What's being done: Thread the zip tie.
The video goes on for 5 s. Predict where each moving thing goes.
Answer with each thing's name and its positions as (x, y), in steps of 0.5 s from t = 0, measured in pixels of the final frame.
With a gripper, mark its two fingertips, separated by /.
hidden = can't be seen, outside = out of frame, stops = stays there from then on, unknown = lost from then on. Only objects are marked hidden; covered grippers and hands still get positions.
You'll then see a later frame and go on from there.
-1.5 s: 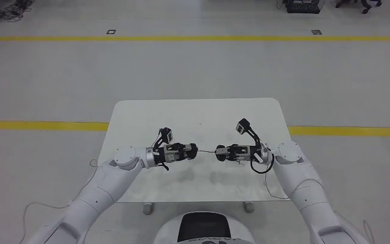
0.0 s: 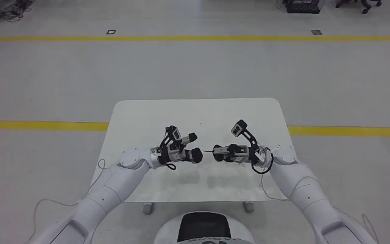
robot's left gripper: (201, 156)/(194, 135) (202, 154)/(198, 135) (204, 154)/(200, 136) (203, 155)/(199, 136) (203, 156)/(199, 136) (206, 153)/(203, 139) (207, 149)/(205, 143) (207, 150)/(206, 145) (208, 152)/(207, 148) stops

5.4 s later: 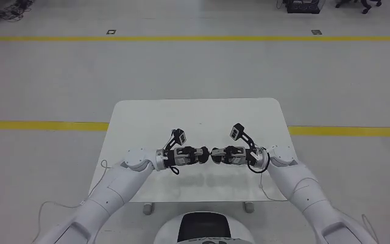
black zip tie: (199, 153) (199, 154) (199, 154) (198, 154) (193, 152) (185, 148) (182, 148) stops
robot's left gripper: (209, 153)/(209, 152) (209, 154)/(209, 153) (210, 155)/(210, 155) (209, 154)/(209, 154) (207, 154)/(207, 154) (196, 146)/(196, 146) (193, 147)/(193, 147) stops
robot's right gripper: (211, 154)/(210, 154) (210, 154)/(210, 155) (210, 155)/(209, 155) (210, 151)/(209, 156) (223, 139)/(217, 158) (223, 139)/(217, 159) (219, 141)/(227, 157) (219, 138)/(237, 151) (224, 144)/(249, 150) (225, 148)/(253, 150) (223, 152)/(252, 157)

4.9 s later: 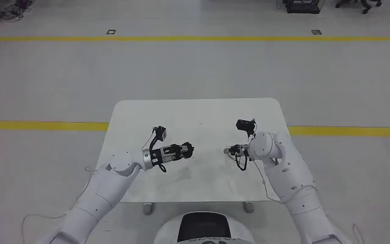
robot's right gripper: (223, 151)/(252, 155) (222, 153)/(251, 158) (222, 152)/(250, 158) (226, 155)/(243, 159) (229, 156)/(244, 160) (231, 156)/(244, 160) (232, 156)/(244, 159) (233, 156)/(243, 159) (235, 157)/(242, 158) (239, 158)/(239, 158) (234, 157)/(243, 158)

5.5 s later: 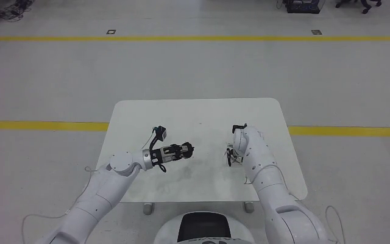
black zip tie: (236, 160) (236, 160) (237, 160) (238, 158) (238, 156) (239, 151) (237, 145) (228, 136) (222, 140) (217, 147) (216, 151)
robot's right gripper: (235, 157)/(243, 158) (235, 157)/(244, 158) (234, 155)/(244, 157) (239, 155)/(239, 155) (239, 153)/(239, 153) (243, 150)/(244, 150) (236, 141)/(237, 141) (231, 132)/(231, 132) (217, 132)/(217, 132) (216, 144)/(216, 144) (214, 146)/(214, 146)

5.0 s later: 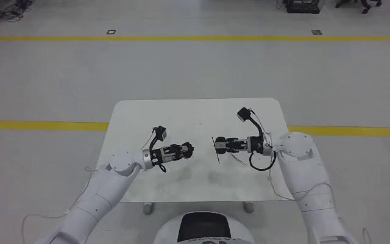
black zip tie: (182, 149) (183, 151) (180, 151) (179, 154) (179, 156) (180, 158) (183, 160) stops
black zip tie: (216, 151) (205, 147) (204, 142) (207, 136) (205, 135) (201, 136) (198, 139) (197, 140) (195, 142) stops
robot's left gripper: (192, 148)/(192, 148) (193, 149)/(193, 148) (188, 147)/(188, 147) (187, 150)/(187, 150) (186, 154)/(186, 154) (189, 155)/(189, 155) (192, 157)/(192, 157) stops
robot's right gripper: (214, 146)/(214, 146) (204, 143)/(205, 143) (203, 138)/(203, 138) (206, 132)/(206, 132) (203, 130)/(203, 130) (200, 132)/(200, 132) (197, 136)/(197, 135) (197, 136)/(197, 135) (194, 138)/(194, 138) stops

